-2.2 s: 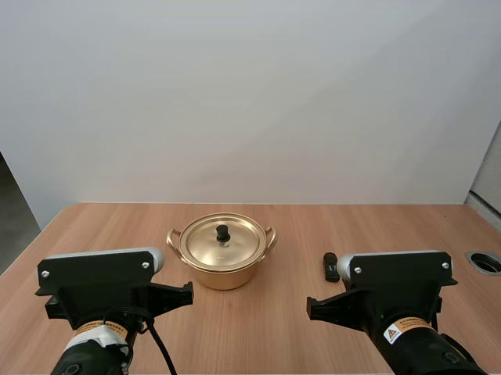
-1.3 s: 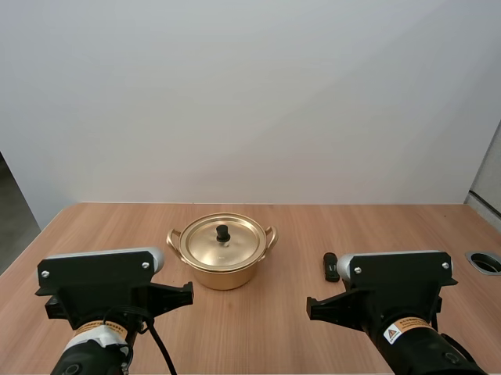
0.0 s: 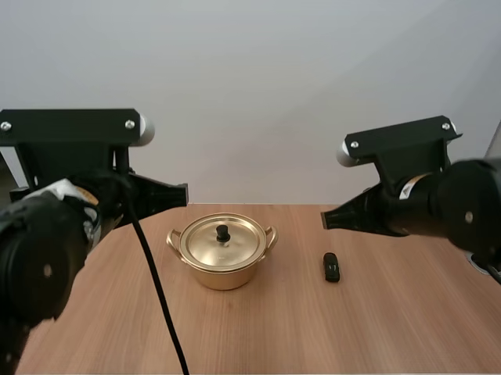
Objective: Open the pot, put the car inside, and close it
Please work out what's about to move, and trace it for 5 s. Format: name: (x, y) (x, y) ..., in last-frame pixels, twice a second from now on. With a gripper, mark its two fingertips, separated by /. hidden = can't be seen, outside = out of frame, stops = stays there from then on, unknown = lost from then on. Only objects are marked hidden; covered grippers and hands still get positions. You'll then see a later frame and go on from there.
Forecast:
gold pot lid with black knob: (222, 241) (222, 241) (222, 241) (222, 241) (222, 241) (222, 241) (222, 240) (220, 198) (214, 126) (205, 71) (203, 59)
robot's left gripper: (129, 180)/(129, 180) (167, 193)/(167, 193) (200, 188)/(226, 193) (214, 192)/(235, 206) (216, 213)/(237, 226) (218, 227)/(238, 238) (223, 228)/(233, 234) (221, 204)/(231, 210) (211, 101)/(225, 109) (193, 41)/(211, 52) (194, 38)/(212, 49)
robot's right gripper: (366, 209)/(366, 209) (359, 172)/(359, 172) (341, 196)/(378, 182) (344, 203)/(383, 186) (345, 207)/(384, 190) (345, 207)/(384, 190) (345, 207)/(384, 190) (329, 220)/(366, 208) (316, 262)/(349, 254) (314, 269)/(346, 261) (314, 274)/(346, 267)

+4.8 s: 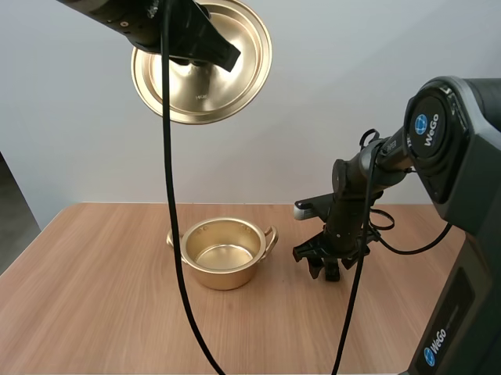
gold pot lid with black knob: (201, 59) (205, 58) (206, 59) (206, 59) (205, 50) (200, 14) (196, 4) (196, 9) (177, 14) (162, 19) (162, 19)
black toy car: (331, 267) (330, 267) (328, 266) (329, 266) (330, 257) (319, 241) (272, 231) (262, 229) stops
robot's left gripper: (191, 38)/(209, 49) (195, 38)/(213, 48) (195, 38)/(213, 48) (195, 38)/(213, 48) (194, 36)/(213, 46) outside outside outside outside/(186, 2) outside/(171, 8) outside/(171, 8)
robot's right gripper: (314, 274)/(346, 266) (318, 273)/(342, 268) (322, 270)/(336, 267) (323, 270)/(337, 267) (324, 265)/(338, 261) (326, 235)/(338, 232) (320, 206)/(328, 204) (300, 218)/(317, 212) (274, 212)/(291, 207) (262, 223)/(279, 214) (257, 228)/(274, 220)

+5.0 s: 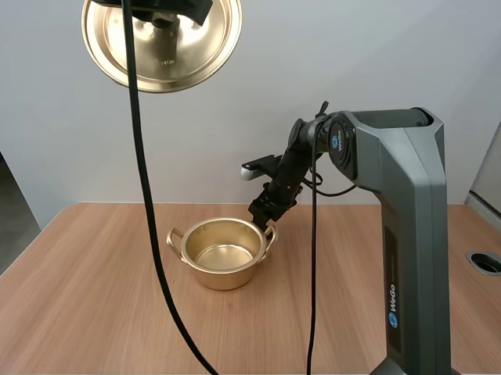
gold pot lid with black knob: (162, 19) (162, 19) (162, 19) (160, 10) (151, 0) (149, 0) (148, 0) (148, 0) (155, 0) (190, 27) (209, 148)
black toy car: (261, 230) (261, 230) (262, 223) (260, 191) (227, 204) (228, 238) (225, 264) (225, 266) stops
robot's left gripper: outside/(171, 8) outside/(172, 8) outside/(172, 10) outside/(172, 0) outside outside outside outside outside outside/(204, 5) (206, 138)/(219, 144)
robot's right gripper: (257, 228)/(274, 220) (255, 239)/(270, 229) (256, 227)/(265, 222) (256, 188)/(266, 183) (212, 209)/(223, 203) (218, 253)/(228, 246) (218, 270)/(228, 264) (217, 271)/(230, 263) (225, 221)/(237, 214) (306, 140)/(306, 140) (326, 86)/(326, 86)

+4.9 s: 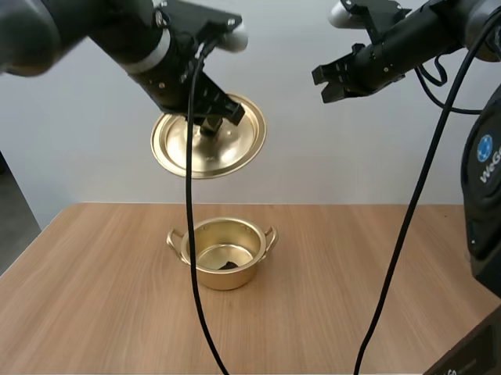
gold pot lid with black knob: (208, 135) (212, 198) (218, 214) (219, 230) (221, 237) (222, 239) stops
robot's left gripper: (203, 116)/(217, 123) (210, 183)/(222, 189) (217, 204)/(228, 208) (218, 219)/(229, 224) (220, 227)/(231, 231) (217, 225)/(234, 231) (215, 189)/(218, 190) (210, 68)/(210, 68) outside outside (114, 90)/(114, 90)
robot's right gripper: (329, 96)/(329, 96) (325, 82)/(325, 82) (325, 82)/(325, 82) (325, 81)/(325, 81) (325, 81)/(325, 81) (325, 81)/(325, 81) (325, 81)/(325, 81) (316, 46)/(316, 46) outside outside (376, 46)/(376, 46)

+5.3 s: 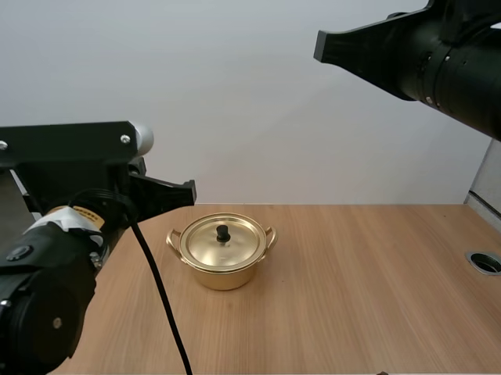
robot's left gripper: (138, 162)/(138, 162) (153, 226)/(153, 226) (158, 263)/(158, 263) (157, 267)/(157, 267) (155, 265)/(156, 265) stops
robot's right gripper: (372, 39)/(372, 39) (347, 37)/(347, 37) (293, 9)/(293, 9) outside outside outside (299, 100)/(299, 100) (344, 214)/(344, 214) (364, 265)/(364, 265) (362, 273)/(362, 273) (362, 273)/(362, 273)

